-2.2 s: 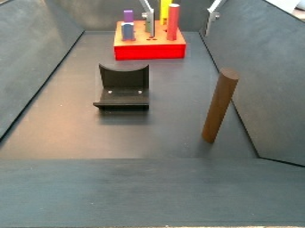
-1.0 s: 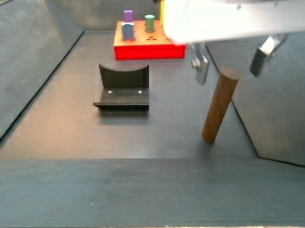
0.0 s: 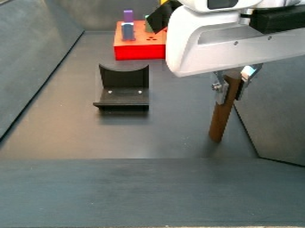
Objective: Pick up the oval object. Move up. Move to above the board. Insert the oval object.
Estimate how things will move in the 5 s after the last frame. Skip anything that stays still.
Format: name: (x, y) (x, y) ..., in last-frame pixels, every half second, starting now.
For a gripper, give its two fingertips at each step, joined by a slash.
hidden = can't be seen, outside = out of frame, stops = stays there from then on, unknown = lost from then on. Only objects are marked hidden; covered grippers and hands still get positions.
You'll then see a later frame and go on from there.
brown oval peg: (225, 104) (227, 104) (228, 100) (232, 87) (240, 62) (253, 29) (252, 8) (230, 6) (208, 3) hidden hidden
gripper: (213, 102)/(241, 96) (220, 101)/(239, 96) (219, 99)/(239, 95) (224, 82)/(245, 79) (232, 55)/(254, 52) (247, 13)/(270, 11) outside outside outside outside outside

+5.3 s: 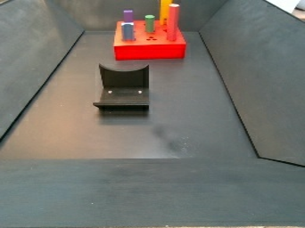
brown oval peg: hidden hidden hidden hidden hidden (143, 0) (142, 1) (144, 3) (147, 4) (150, 5) (150, 5)

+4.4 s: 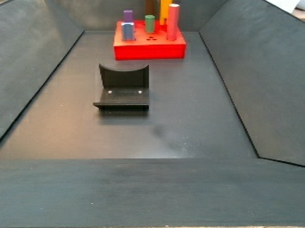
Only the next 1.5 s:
gripper: outside outside outside (148, 1)/(148, 3)

